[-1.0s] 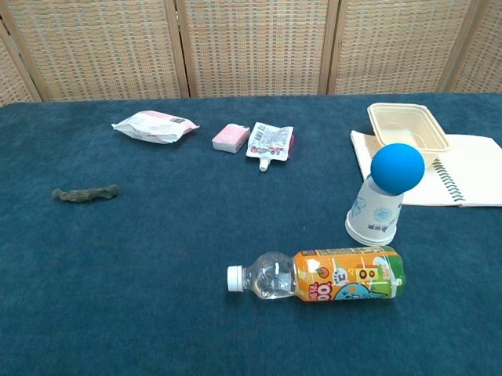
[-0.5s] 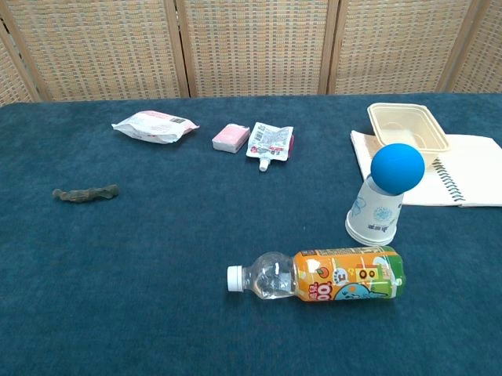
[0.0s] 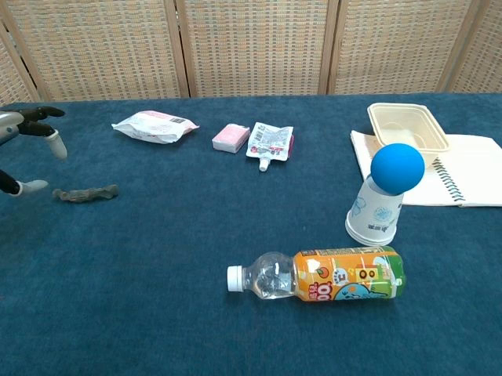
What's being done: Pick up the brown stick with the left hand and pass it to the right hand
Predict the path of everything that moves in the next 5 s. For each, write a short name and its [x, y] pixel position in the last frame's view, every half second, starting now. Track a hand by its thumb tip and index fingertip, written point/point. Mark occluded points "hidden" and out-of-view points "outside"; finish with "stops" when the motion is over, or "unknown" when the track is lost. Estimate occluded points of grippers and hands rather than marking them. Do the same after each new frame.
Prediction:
brown stick: [86, 194] [86, 194] [86, 194] [86, 194] [86, 194] [87, 194] [89, 194] [95, 182] [107, 152] [182, 118] [274, 114]
left hand: [47, 183]/[64, 157] [60, 196]/[74, 179] [66, 198]/[78, 186] [64, 199]/[73, 190] [67, 200]/[75, 191] [68, 200]/[75, 192] [71, 201]/[77, 194] [78, 191]/[82, 184] [87, 166]/[94, 158] [166, 145]/[171, 134] [254, 145]/[259, 133]

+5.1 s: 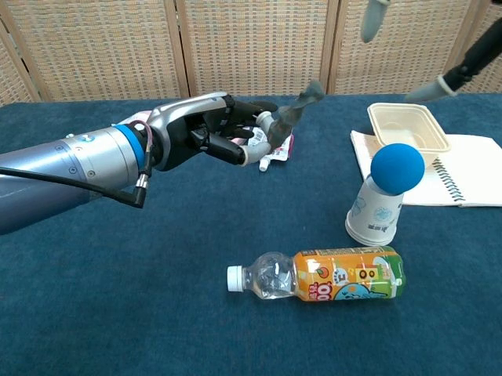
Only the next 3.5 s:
brown stick: [293, 115] [298, 106] [291, 106] [293, 110] [291, 109] [293, 110] [302, 104] [342, 81]
left hand: [271, 146]/[276, 134] [279, 138]/[282, 126] [270, 138]/[274, 126] [271, 141]/[275, 129] [273, 143]/[277, 131] [273, 141]/[276, 130] [259, 131]/[263, 123] [212, 108]/[218, 104]
right hand: [406, 99]/[366, 42] [332, 110]/[307, 67] [319, 112]/[300, 75] [309, 103]/[302, 78] [303, 97]/[299, 81] [307, 98]/[303, 85] [323, 92]/[321, 81] [371, 70]/[373, 63]

